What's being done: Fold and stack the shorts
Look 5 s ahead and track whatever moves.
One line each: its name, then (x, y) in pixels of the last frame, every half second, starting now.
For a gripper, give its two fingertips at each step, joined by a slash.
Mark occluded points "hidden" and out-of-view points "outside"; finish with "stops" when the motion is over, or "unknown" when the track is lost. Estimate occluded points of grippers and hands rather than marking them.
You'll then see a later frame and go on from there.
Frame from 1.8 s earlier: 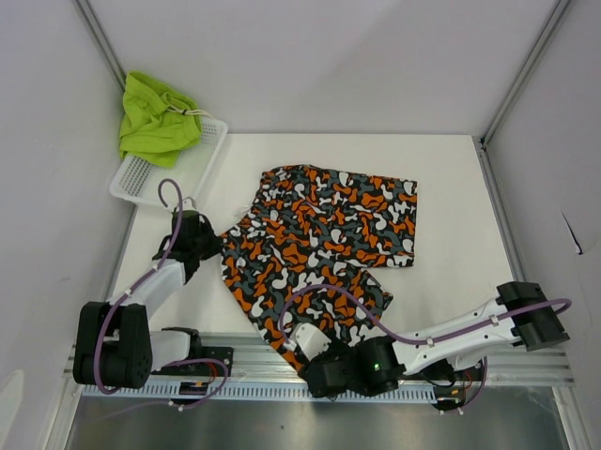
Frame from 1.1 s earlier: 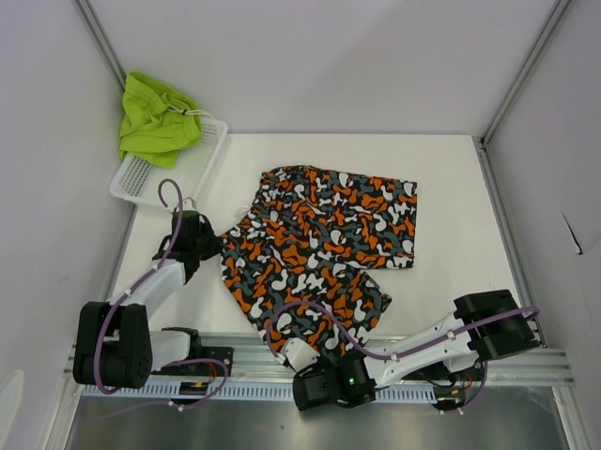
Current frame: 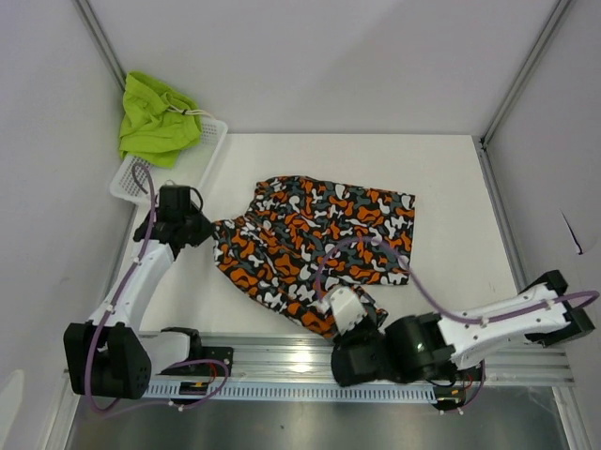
orange camouflage shorts: (316, 247) (319, 232) (324, 228) (326, 221) (328, 213) stops
robot's left gripper: (213, 230)/(213, 230) (213, 203)/(213, 203) (221, 192)/(221, 192) (226, 182)/(226, 182) (236, 174)/(236, 174) (241, 174)/(249, 151) (237, 171)/(250, 147) (229, 190)/(250, 170) (234, 191)/(257, 175) (237, 199)/(261, 185) (231, 204)/(257, 190)
robot's right gripper: (349, 339)/(349, 339) (384, 259)/(384, 259) (397, 209)/(397, 209) (401, 184)/(401, 184) (404, 173)/(404, 173) (401, 180)/(402, 180) (398, 180)/(417, 188) (379, 217)/(394, 222) (366, 249)/(371, 250) (376, 271)/(381, 271) (377, 254)/(391, 259)

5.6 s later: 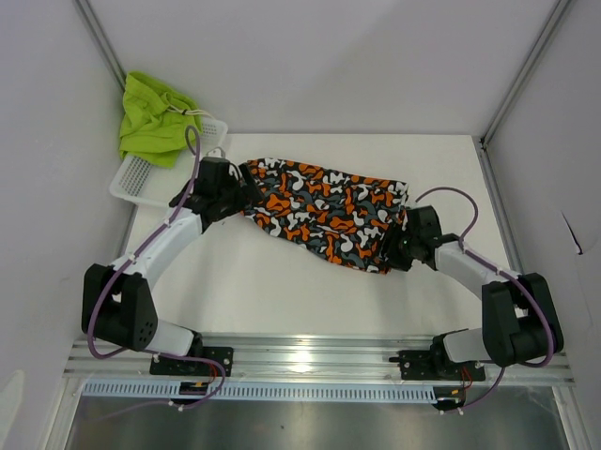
orange camouflage shorts: (326, 211) (326, 212) (329, 213) (335, 219) (338, 224) (340, 226) (340, 226) (340, 226) (337, 225) (333, 226) (332, 238)
robot's left gripper: (236, 208)/(263, 196) (238, 209)/(266, 197) (238, 209)/(265, 197) (236, 212)/(264, 200) (233, 208)/(260, 197) (249, 188)/(272, 180) (259, 188)/(268, 185) (266, 180)/(266, 180) (261, 185)/(261, 185) (251, 188)/(251, 188) (239, 219)/(242, 216)
robot's right gripper: (371, 257)/(383, 263) (374, 261)/(385, 267) (377, 261)/(377, 261) (396, 273)/(396, 273) (404, 256)/(423, 264) (363, 227)/(375, 231) (339, 218)/(346, 221) (328, 231)/(332, 233) (326, 249)/(330, 250) (329, 259)/(335, 258) (344, 282)/(351, 280)

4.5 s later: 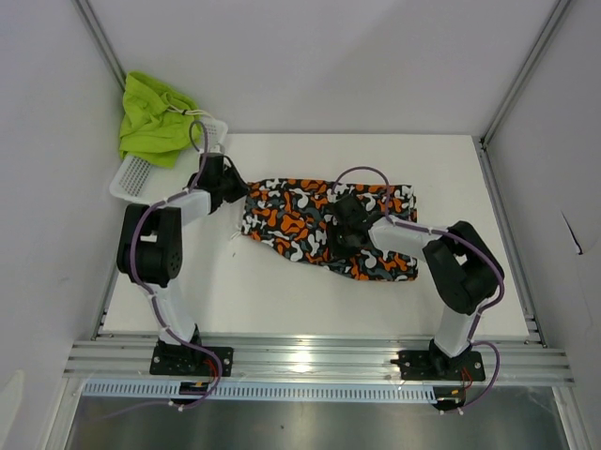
orange camouflage shorts: (332, 226) (332, 238) stops
robot's left gripper: (251, 190)/(251, 190) (237, 219)/(244, 215) (225, 228)/(246, 214) (206, 250)/(224, 231) (198, 258)/(212, 236) (198, 258)/(211, 236) (203, 258)/(216, 236) (227, 255)/(241, 235) (246, 255)/(259, 234) (257, 249)/(266, 230) (262, 238)/(265, 229)
robot's right gripper: (330, 259)/(335, 259) (346, 283)/(354, 281) (321, 259)/(338, 254) (266, 275)/(285, 256) (263, 274)/(272, 249) (259, 277)/(262, 254) (264, 263)/(264, 263) (264, 252)/(264, 252) (264, 256)/(264, 256) stops

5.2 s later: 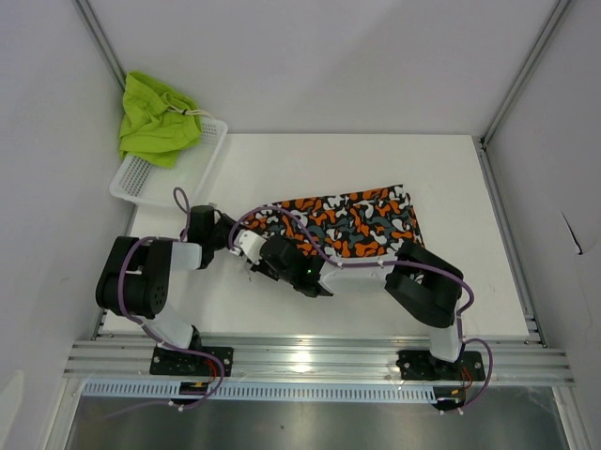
orange camouflage shorts: (334, 239) (330, 239) (323, 238) (317, 238) (315, 237) (315, 237) (313, 236) (313, 236) (314, 236) (311, 235) (307, 234)
robot's left gripper: (263, 234)/(263, 234) (258, 232)/(258, 232) (247, 225)/(247, 225) (238, 227)/(238, 227) (236, 228)/(236, 228) (236, 228)/(236, 228) (236, 227)/(236, 227) (235, 227)/(235, 227) (236, 228)/(236, 228) (233, 222)/(233, 222) (230, 220)/(230, 220)
robot's right gripper: (263, 260)/(265, 258) (274, 246)/(280, 241) (327, 236)/(331, 236) (379, 232)/(386, 235) (380, 246)/(389, 250) (379, 244)/(390, 249) (379, 245)/(384, 247) (392, 248)/(392, 248) (386, 242)/(398, 245) (376, 255)/(390, 257) (383, 271)/(392, 272)

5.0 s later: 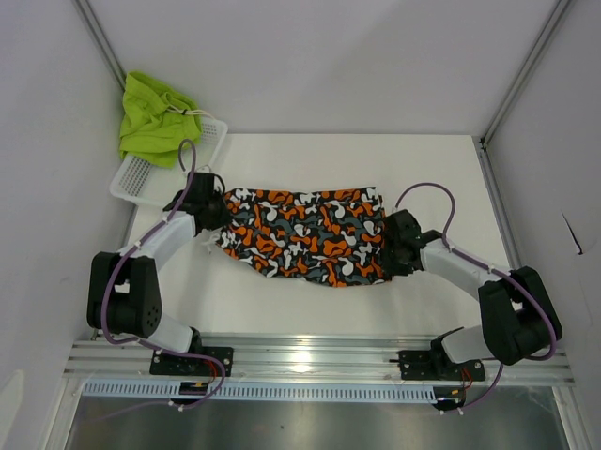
orange camouflage shorts: (307, 234) (307, 235) (307, 235) (301, 235) (295, 235) (291, 248) (289, 269) (290, 269) (294, 271) stops
robot's left gripper: (230, 220)/(230, 220) (228, 221)/(228, 221) (227, 221)/(227, 221) (229, 220)/(229, 220) (228, 207)/(228, 207) (238, 206)/(238, 206) (244, 213)/(244, 213) (250, 215)/(250, 215) (272, 223)/(272, 223) (268, 218)/(268, 218) (267, 222)/(267, 222)
robot's right gripper: (384, 271)/(390, 272) (387, 273)/(387, 273) (393, 276)/(393, 276) (357, 249)/(358, 249) (304, 259)/(304, 259) (277, 274)/(277, 274) (251, 286)/(251, 286) (246, 280)/(246, 280) (244, 278)/(245, 278) (257, 271)/(263, 275) (293, 254)/(307, 262)

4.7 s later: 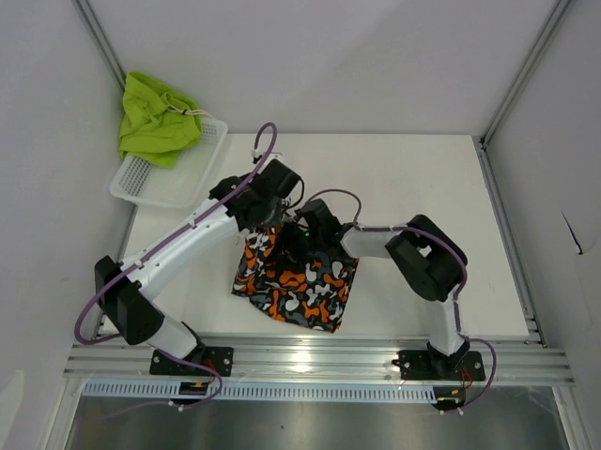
orange camouflage shorts: (296, 272) (296, 272) (299, 274) (301, 275) (302, 276) (304, 277) (306, 277) stops
robot's left gripper: (267, 217)/(267, 217) (270, 225)/(270, 225) (285, 231)/(285, 231) (297, 245)/(297, 245) (303, 248)/(303, 248) (313, 256)/(313, 256) (320, 261)/(320, 261) (329, 267)/(330, 267) (321, 266)/(353, 259) (290, 248)/(321, 242) (281, 253)/(311, 250)
robot's right gripper: (264, 263)/(271, 269) (319, 255)/(335, 262) (355, 270)/(371, 276) (353, 275)/(366, 279) (348, 271)/(360, 275) (347, 270)/(356, 273) (346, 268)/(354, 271) (348, 267)/(355, 270) (367, 268)/(377, 272) (360, 255)/(375, 262) (333, 258)/(355, 263)

